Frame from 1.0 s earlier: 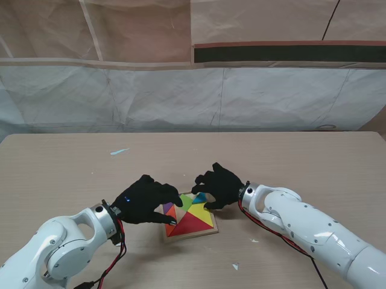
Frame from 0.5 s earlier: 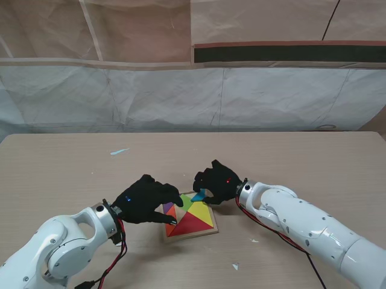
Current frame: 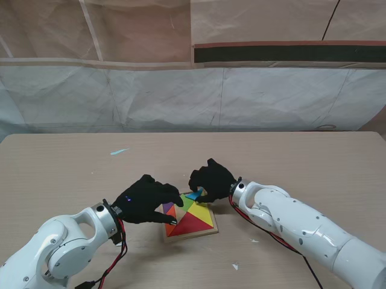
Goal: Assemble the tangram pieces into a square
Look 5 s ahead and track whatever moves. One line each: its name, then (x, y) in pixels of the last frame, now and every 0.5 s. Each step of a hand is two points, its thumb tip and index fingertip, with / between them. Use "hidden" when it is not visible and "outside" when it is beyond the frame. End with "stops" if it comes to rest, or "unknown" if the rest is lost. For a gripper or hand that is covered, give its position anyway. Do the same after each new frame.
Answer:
left robot hand: (176, 223)/(182, 205) (176, 223)/(182, 205) (175, 223)/(181, 205) (175, 223)/(181, 205) (174, 223)/(180, 205) (175, 223)/(181, 206) (175, 223)/(181, 206) (172, 220)/(178, 203) (165, 206)/(172, 187) (154, 194)/(160, 175) (140, 185)/(142, 168)
right robot hand: (197, 200)/(193, 190) (194, 197)/(191, 186) (192, 199)/(193, 188) (189, 198)/(191, 187) (197, 199)/(194, 189) (197, 196)/(193, 189) (195, 193)/(192, 186) (193, 185)/(191, 169) (215, 171)/(215, 150) (235, 169)/(236, 148) (245, 175)/(248, 157)

